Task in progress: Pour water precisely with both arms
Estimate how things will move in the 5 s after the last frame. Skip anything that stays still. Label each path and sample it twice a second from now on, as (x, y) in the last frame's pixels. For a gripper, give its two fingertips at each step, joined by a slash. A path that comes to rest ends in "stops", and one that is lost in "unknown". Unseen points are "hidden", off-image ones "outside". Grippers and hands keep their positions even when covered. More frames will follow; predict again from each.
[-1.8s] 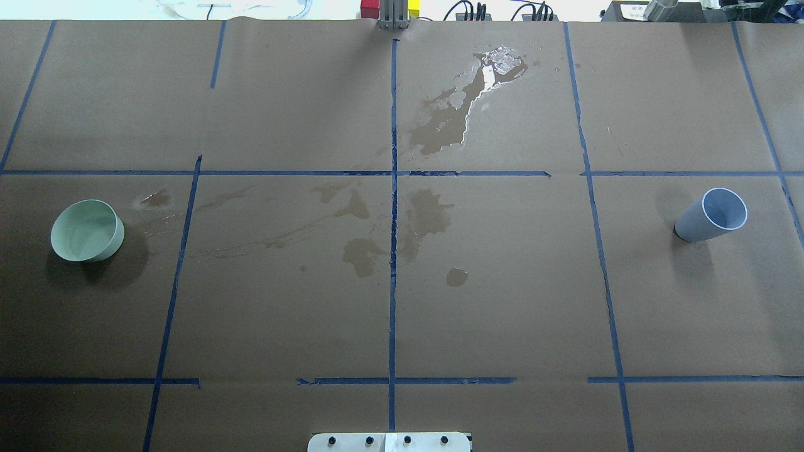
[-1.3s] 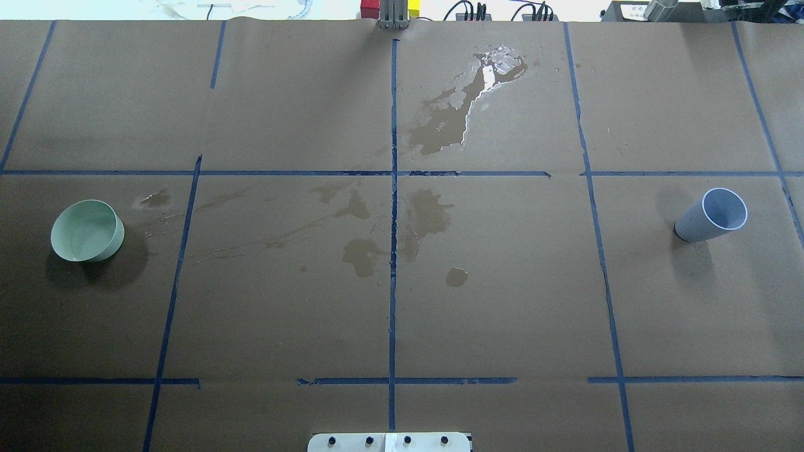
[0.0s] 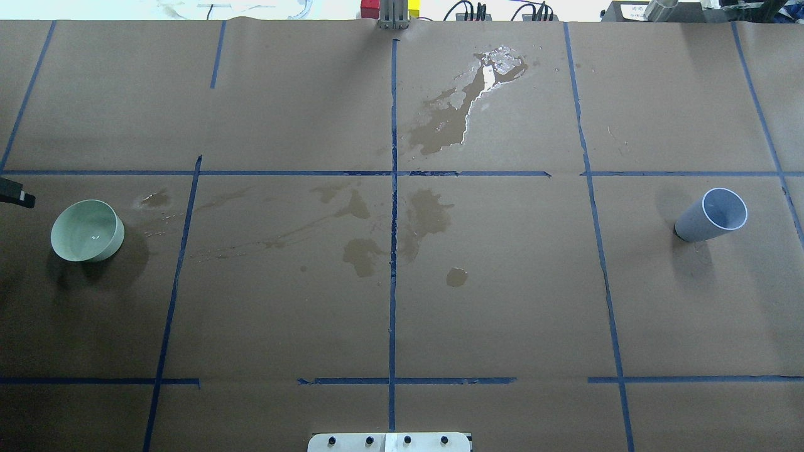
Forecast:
mint green bowl: (88, 231) (88, 231) (90, 231) (97, 231) (191, 216) (287, 201) (363, 203) (383, 219) (390, 228) stops
robot's left gripper: outside/(29, 202) (42, 231)/(82, 227) (67, 242)/(81, 240) (78, 236)/(79, 236) (123, 202)/(125, 201) (244, 198)/(246, 197) (345, 222)/(346, 222) (360, 238)/(362, 237) (352, 241)/(370, 236) (304, 226)/(350, 216) (215, 212)/(266, 210)

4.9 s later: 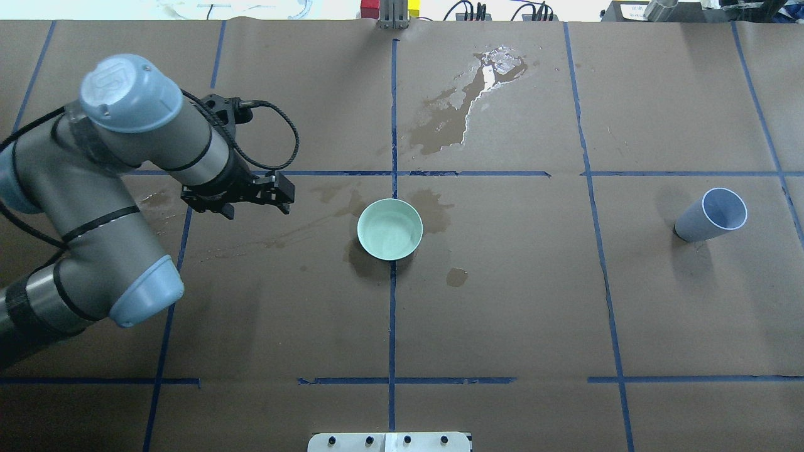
robot's left gripper: (237, 214)/(287, 210) (196, 211)/(246, 211) stops
robot's right gripper: outside outside outside (752, 219)/(801, 214) (711, 242)/(758, 238) (697, 251)/(743, 246) (696, 246)/(743, 240) (687, 240)/(733, 233) (676, 237)/(722, 229) (683, 229)/(730, 220) (676, 218)/(723, 211)

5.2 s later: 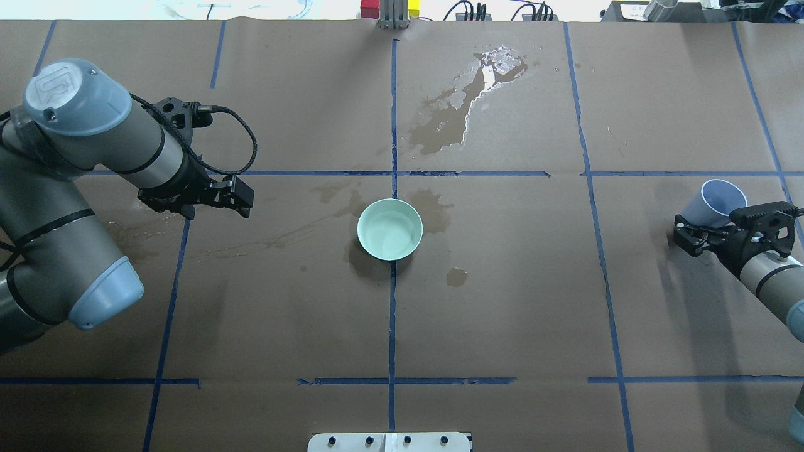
tall blue cup: (711, 207) (711, 201) (709, 185) (698, 170) (668, 153) (589, 141) (510, 147) (465, 168) (435, 183) (442, 181) (446, 181)
robot's right gripper: (676, 217)/(722, 209) (677, 208)/(718, 202) (674, 193)/(713, 187) (664, 175)/(705, 162) (646, 169)/(687, 151) (568, 150)/(609, 132) (472, 162)/(512, 141) (437, 189)/(473, 166) (433, 193)/(463, 168) (440, 187)/(461, 157) (447, 185)/(462, 153)

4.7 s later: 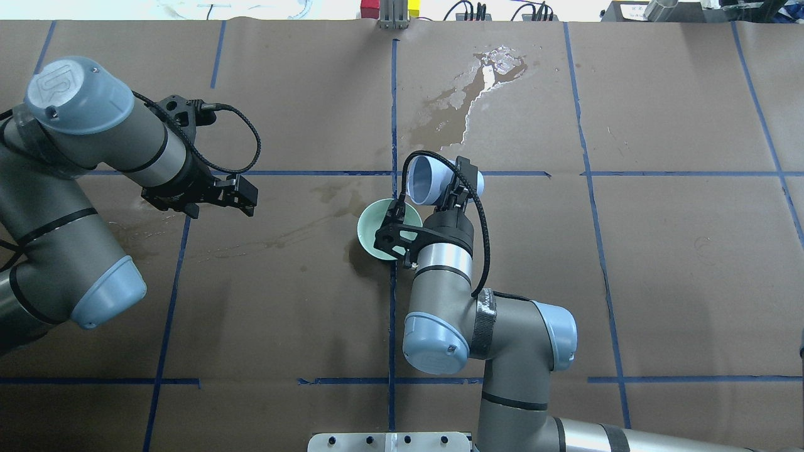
robot's right gripper: (443, 186)/(462, 155) (448, 184)/(462, 152) (449, 183)/(462, 151) (449, 184)/(462, 152) (449, 184)/(461, 152) (449, 184)/(461, 152) (448, 185)/(461, 153) (446, 184)/(460, 152) (435, 181)/(458, 152) (425, 183)/(462, 160) (440, 179)/(484, 166)

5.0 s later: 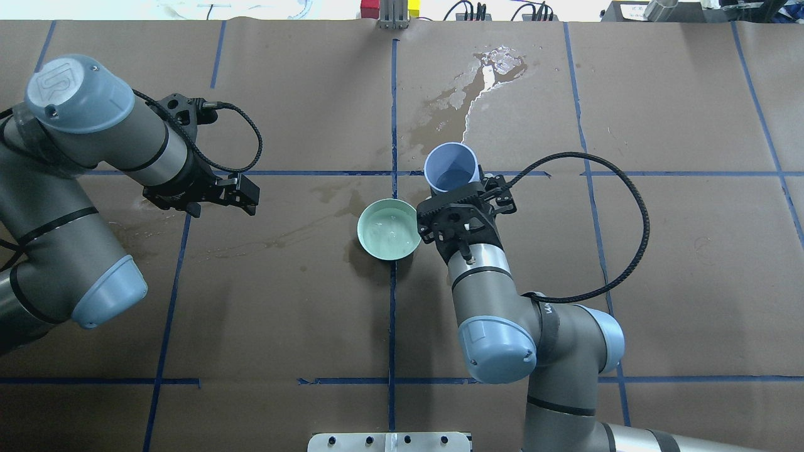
tall blue cup: (452, 173) (544, 185) (636, 197) (692, 204) (718, 203) (728, 194) (714, 191) (711, 192) stops
robot's right gripper: (442, 179)/(485, 166) (511, 183)/(557, 176) (603, 196)/(647, 191) (655, 207)/(697, 202) (686, 205)/(727, 200) (698, 196)/(739, 192) (679, 191)/(719, 188) (676, 191)/(716, 188) stops

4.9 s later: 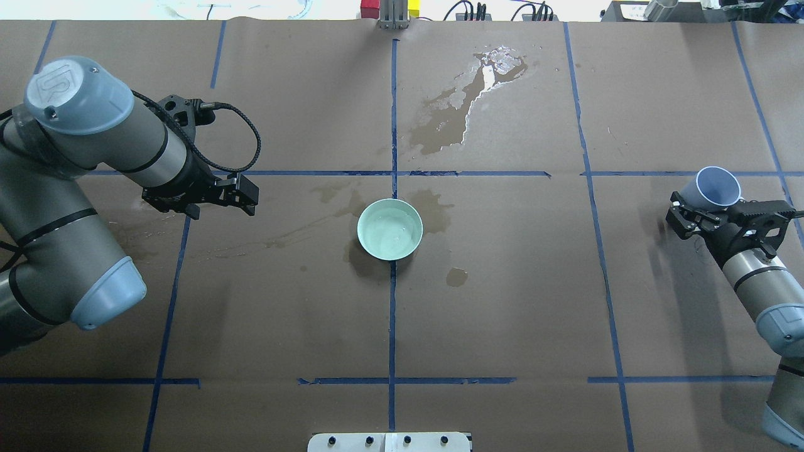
robot's left gripper: (200, 215)/(251, 211) (199, 215)/(249, 212) (198, 216)/(248, 213) (199, 215)/(249, 212) (201, 214)/(251, 211) (201, 213)/(251, 209) (200, 212)/(251, 208) (201, 213)/(252, 208) (206, 214)/(256, 209) (231, 222)/(281, 216) (276, 229)/(325, 219)
robot's right gripper: (673, 192)/(721, 189) (669, 197)/(715, 195) (673, 211)/(717, 208) (699, 228)/(743, 224) (732, 241)/(776, 236) (746, 251)/(791, 242) (770, 243)/outside outside outside outside outside

